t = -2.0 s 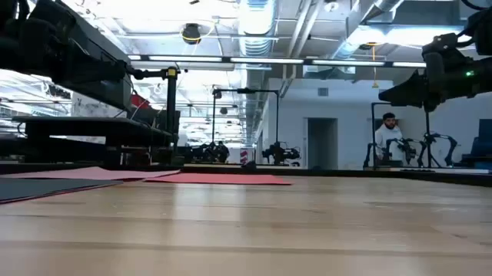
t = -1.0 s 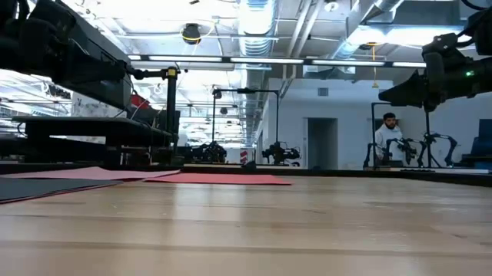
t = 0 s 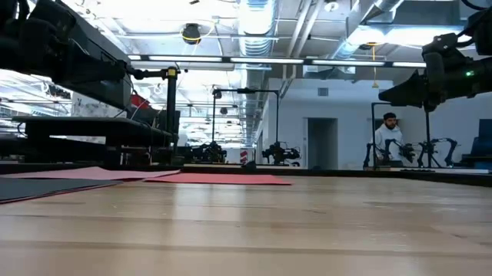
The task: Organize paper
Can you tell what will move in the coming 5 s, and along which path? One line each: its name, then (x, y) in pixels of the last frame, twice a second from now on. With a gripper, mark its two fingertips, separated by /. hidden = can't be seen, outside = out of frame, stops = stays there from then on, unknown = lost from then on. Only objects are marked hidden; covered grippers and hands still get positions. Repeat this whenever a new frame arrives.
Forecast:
robot's right gripper: (378, 99)/(378, 99) (378, 99)/(378, 99) (378, 99)/(378, 99) (378, 99)/(378, 99) (378, 99)/(378, 99) (378, 99)/(378, 99) (378, 99)/(378, 99) (378, 99)/(378, 99) (376, 85)/(376, 85) (380, 29)/(380, 29) (317, 16)/(317, 16)

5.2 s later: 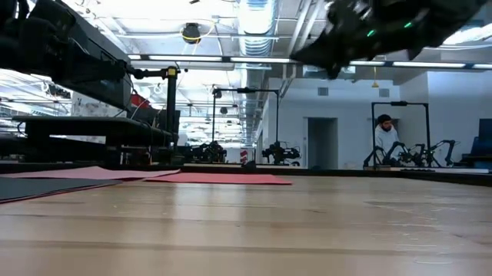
robot's right gripper: (288, 58)/(288, 58) (278, 164)/(277, 163) (285, 182)/(276, 169) (280, 179)/(276, 168) (278, 176)/(275, 162) (280, 180)/(276, 170) (272, 175)/(268, 167) (268, 171)/(267, 165) (263, 185)/(261, 179) (264, 191)/(261, 186) (283, 198)/(276, 193)

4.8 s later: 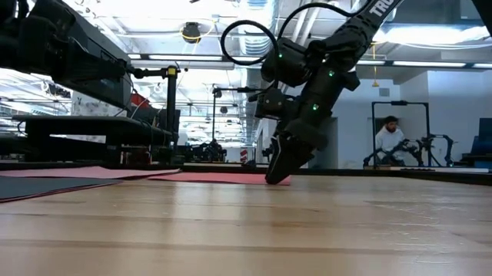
robot's left gripper: (123, 72)/(123, 72) (123, 72)/(123, 72) (123, 72)/(123, 72) (125, 57)/(125, 57) (126, 50)/(126, 50) (126, 42)/(126, 42) (131, 45)/(131, 45) (177, 96)/(177, 96) (204, 153)/(204, 154) (208, 160)/(209, 162) (204, 180)/(205, 183)
robot's right gripper: (281, 199)/(276, 193) (279, 182)/(272, 179) (273, 171)/(266, 171) (262, 162)/(258, 164) (299, 187)/(287, 178) (294, 185)/(287, 177) (283, 178)/(279, 173) (287, 173)/(284, 170) (312, 184)/(309, 181) (307, 191)/(307, 189) (295, 191)/(296, 190)

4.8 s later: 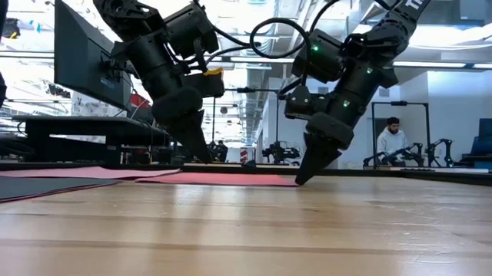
red paper sheet: (221, 179) (225, 176) (228, 175) (229, 174) (231, 173) (233, 172) (235, 171) (233, 172) (232, 174) (227, 173) (224, 166)
robot's left gripper: (208, 161)/(209, 162) (212, 190)/(213, 193) (211, 190)/(211, 193) (210, 191)/(210, 193) (209, 191)/(210, 194) (209, 191)/(210, 194) (209, 191)/(210, 194) (209, 191)/(210, 194) (209, 191)/(210, 194) (210, 188)/(211, 191) (213, 152)/(215, 153)
robot's right gripper: (301, 194)/(302, 192) (291, 189)/(291, 188) (292, 183)/(292, 182) (294, 178)/(292, 178) (273, 161)/(273, 159) (269, 157)/(272, 155) (268, 160)/(274, 162) (266, 148)/(269, 157) (265, 140)/(268, 152) (267, 147)/(267, 148) (264, 142)/(264, 142)

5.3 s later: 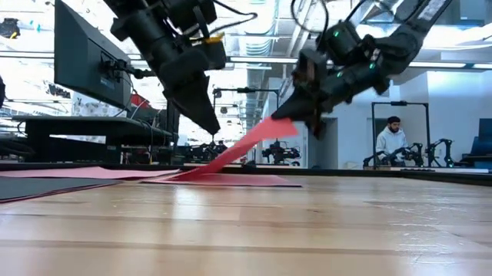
red paper sheet: (224, 160) (312, 146) (375, 166) (380, 172) (376, 182) (376, 182) (377, 182) (393, 182) (398, 182) stops
robot's right gripper: (272, 117)/(272, 117) (352, 119)/(352, 119) (420, 150)/(420, 150) (418, 152)/(421, 151) (398, 143)/(402, 141) (372, 174)/(359, 169) (379, 190)/(372, 188) (392, 186)/(390, 185) (390, 186)/(390, 186) (384, 171)/(383, 170) (359, 146)/(359, 147)

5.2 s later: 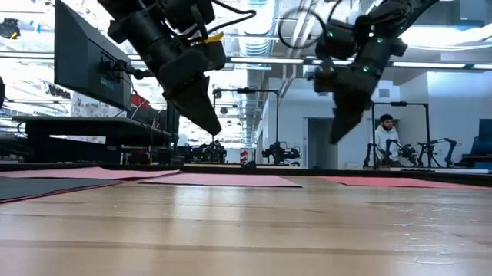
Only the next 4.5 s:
pink paper sheet: (224, 179) (224, 179) (224, 179) (225, 172) (225, 170) (225, 169) (226, 169) (227, 169) (227, 175) (234, 169)
robot's left gripper: (216, 134)/(219, 132) (211, 158)/(215, 157) (208, 182)/(212, 182) (208, 185)/(212, 185) (208, 185)/(212, 185) (208, 185)/(212, 186) (208, 185)/(212, 186) (208, 185)/(212, 186) (208, 185)/(212, 186) (211, 177)/(214, 176)
robot's right gripper: (331, 138)/(331, 143) (313, 178)/(307, 178) (302, 188)/(297, 182) (275, 172)/(274, 167) (262, 160)/(263, 157) (251, 148)/(259, 152) (256, 143)/(262, 154) (255, 135)/(260, 150) (260, 145)/(265, 155) (260, 144)/(260, 144)

